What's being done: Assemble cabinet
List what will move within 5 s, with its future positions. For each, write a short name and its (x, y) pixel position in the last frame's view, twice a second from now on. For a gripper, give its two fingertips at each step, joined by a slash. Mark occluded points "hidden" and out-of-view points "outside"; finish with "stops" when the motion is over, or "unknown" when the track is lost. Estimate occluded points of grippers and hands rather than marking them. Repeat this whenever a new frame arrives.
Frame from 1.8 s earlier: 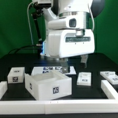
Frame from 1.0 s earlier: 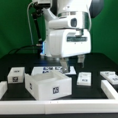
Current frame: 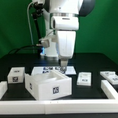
white cabinet body: (48, 85) (48, 85) (48, 85) (48, 85) (48, 85) (48, 85) (48, 85) (47, 85) (50, 87) (64, 89) (76, 90)
gripper: (63, 71)/(60, 65) (59, 72)/(54, 65) (53, 71)/(42, 65) (50, 71)/(40, 65) (50, 73)/(42, 66) (50, 81)/(41, 72) (48, 80)/(43, 75) (45, 78)/(45, 77) (47, 78)/(47, 78) (64, 82)/(64, 82) (83, 84)/(82, 83)

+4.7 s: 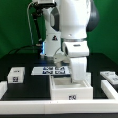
white cabinet body: (71, 90) (79, 90) (87, 90) stops
white cabinet door with handle: (111, 77) (111, 77) (111, 77) (111, 77) (111, 77) (111, 77) (111, 77) (111, 77) (111, 77) (111, 77) (109, 76)
gripper: (74, 83)/(73, 83) (87, 84)/(87, 84) (90, 83)/(89, 83) (90, 85)/(88, 82) (91, 84)/(87, 75) (97, 66)/(92, 60) (112, 70)/(105, 65) (111, 72)/(104, 68) (115, 77)/(107, 71) (114, 77)/(109, 73) (111, 76)/(110, 75)

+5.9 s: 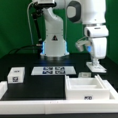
white cabinet body: (87, 90) (87, 90) (87, 90) (87, 90) (87, 90) (87, 90) (87, 90) (87, 90) (88, 90) (89, 89) (90, 89)
white cabinet door with handle: (96, 67) (88, 68) (88, 69) (88, 70) (88, 70) (89, 71) (89, 72) (91, 74) (91, 74) (93, 76) (95, 79)
gripper: (94, 65)/(94, 65) (87, 66)/(86, 66) (87, 67)/(87, 66) (87, 68)/(87, 68) (87, 69)/(87, 69) (88, 69)/(88, 69) (89, 71)/(89, 70) (89, 73)/(89, 72) (89, 73)/(89, 72) (92, 75)/(92, 74) (94, 78)/(94, 77)

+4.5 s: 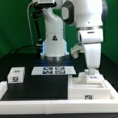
white cabinet body: (89, 89) (90, 89) (91, 90) stops
white cabinet door with handle: (93, 76) (95, 79) (98, 82) (99, 83) stops
gripper: (92, 75)/(92, 74) (94, 78)/(94, 77) (97, 81)/(96, 80) (97, 82)/(97, 81) (97, 81)/(94, 77) (93, 69)/(91, 64) (86, 62)/(85, 58) (86, 69)/(85, 65) (85, 75)/(85, 69) (86, 79)/(86, 72) (86, 78)/(86, 74)

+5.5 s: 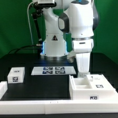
white cabinet door with handle: (84, 79) (82, 74) (78, 70) (78, 70) (78, 71) (78, 72) (78, 72) (79, 75) (80, 77) (81, 79) (81, 80)
gripper: (85, 76)/(85, 76) (83, 71)/(83, 70) (79, 67)/(79, 67) (79, 69)/(79, 68) (79, 69)/(79, 69) (79, 69)/(79, 69) (79, 69)/(79, 69) (80, 72)/(80, 71) (80, 74)/(80, 74) (81, 75)/(80, 75) (82, 79)/(82, 78)

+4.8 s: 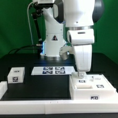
white cabinet door with handle: (81, 80) (82, 81) (82, 83) (82, 84) stops
gripper: (81, 77)/(81, 77) (83, 81)/(83, 81) (83, 80)/(83, 78) (81, 75)/(80, 69) (75, 65)/(78, 61) (76, 64)/(81, 60) (71, 64)/(85, 61) (70, 64)/(88, 61) (72, 68)/(94, 65) (75, 78)/(96, 74) (73, 82)/(94, 78)

